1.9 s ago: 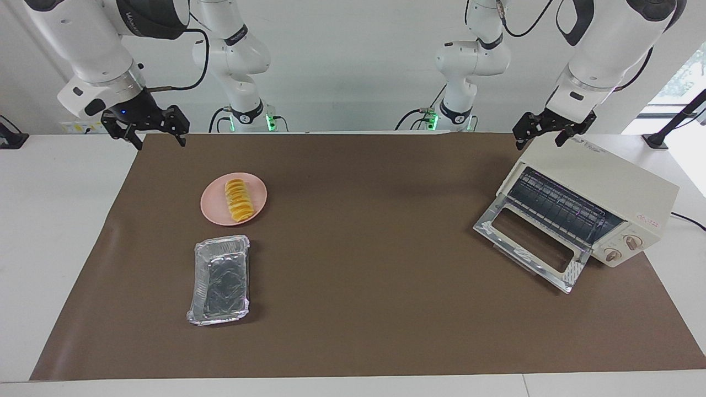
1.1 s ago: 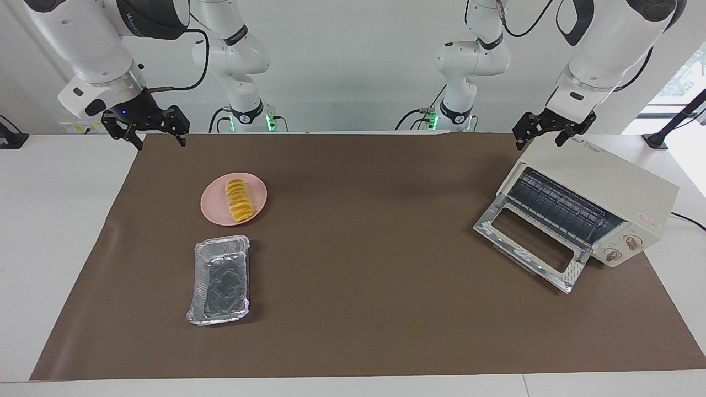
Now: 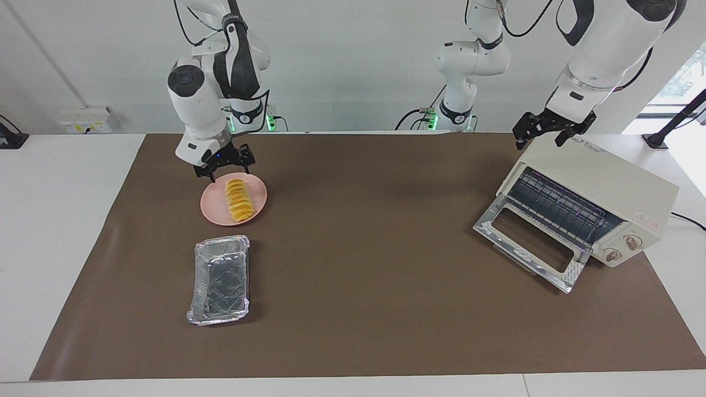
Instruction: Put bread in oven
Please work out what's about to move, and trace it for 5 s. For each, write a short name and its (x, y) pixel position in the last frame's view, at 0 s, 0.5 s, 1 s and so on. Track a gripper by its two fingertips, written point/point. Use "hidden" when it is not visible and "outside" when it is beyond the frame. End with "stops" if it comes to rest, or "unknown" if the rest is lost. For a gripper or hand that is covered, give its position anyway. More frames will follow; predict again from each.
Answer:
yellow ridged bread: (238, 200) (238, 200) (241, 200) (242, 200) (240, 198) (222, 193) (219, 217) (219, 246) (220, 270) (224, 282) (228, 283)
robot's right gripper: (223, 191)/(252, 182) (228, 206)/(255, 194) (231, 208)/(254, 198) (239, 207)/(246, 203) (239, 206)/(242, 204) (221, 198)/(225, 196) (211, 219)/(216, 218) (211, 260)/(215, 259) (216, 282)/(221, 281) (218, 289)/(222, 288) (203, 285)/(229, 280)

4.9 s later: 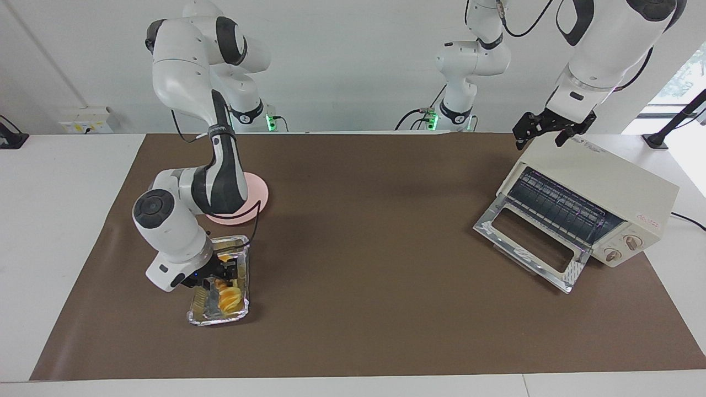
yellow ridged bread: (227, 283) (229, 283) (231, 283) (228, 283) (225, 283) (234, 276) (296, 252) (363, 238) (387, 239) stops
aluminium foil tray: (221, 280) (221, 280) (221, 280) (220, 281) (219, 280) (230, 273) (294, 248) (362, 233) (387, 235) stops
robot's right gripper: (209, 288)/(228, 284) (181, 278)/(217, 271) (171, 287)/(207, 279) (183, 288)/(204, 283) (195, 285)/(195, 285) (200, 275)/(200, 275) (261, 244)/(261, 244) (337, 226)/(338, 226) (366, 231)/(367, 231) (368, 234)/(368, 234) (355, 227)/(379, 225)

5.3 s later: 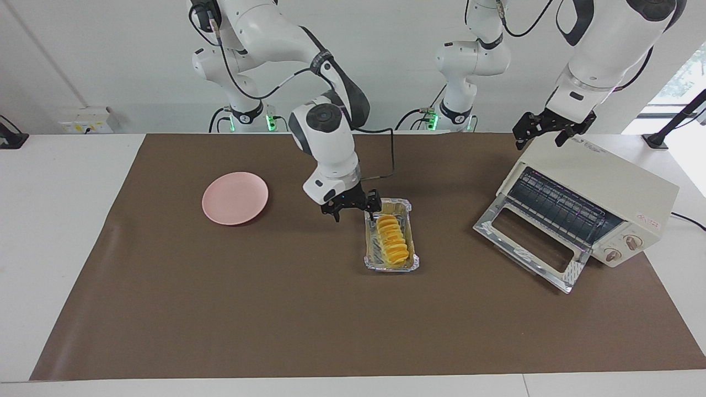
yellow ridged bread: (392, 240) (392, 240) (392, 240) (392, 240) (392, 240) (392, 240) (393, 239) (421, 236) (510, 231) (541, 228) (557, 211)
aluminium foil tray: (390, 236) (390, 236) (390, 236) (390, 236) (390, 236) (391, 236) (391, 236) (420, 233) (507, 231) (539, 229) (555, 211)
robot's left gripper: (522, 146)/(559, 143) (489, 146)/(527, 146) (408, 198)/(446, 201) (342, 231)/(374, 232) (348, 228)/(374, 228) (355, 225)/(376, 224) (366, 221)/(369, 221) (393, 215)/(393, 215) (485, 228)/(485, 228) (524, 219)/(524, 218) (528, 209)/(529, 208)
robot's right gripper: (334, 219)/(366, 218) (254, 214)/(289, 212) (182, 194)/(221, 190) (155, 159)/(194, 154) (148, 147)/(187, 144) (136, 151)/(177, 148) stops

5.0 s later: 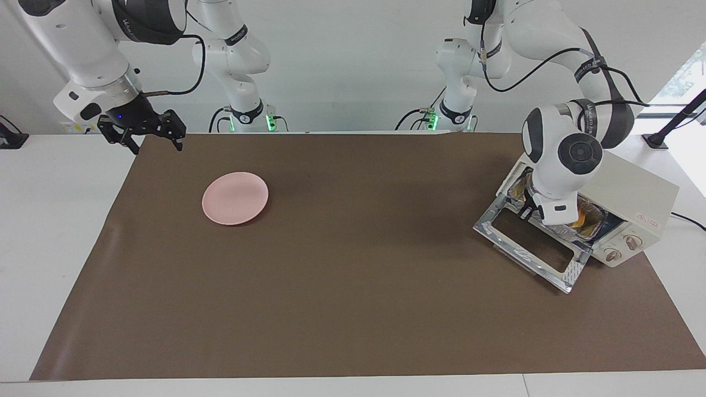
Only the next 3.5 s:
robot's left gripper: (528, 209)/(529, 209) (533, 202)/(533, 202) (532, 212)/(544, 199) (541, 229)/(571, 212) (541, 181)/(578, 174) (532, 134)/(571, 134) stops

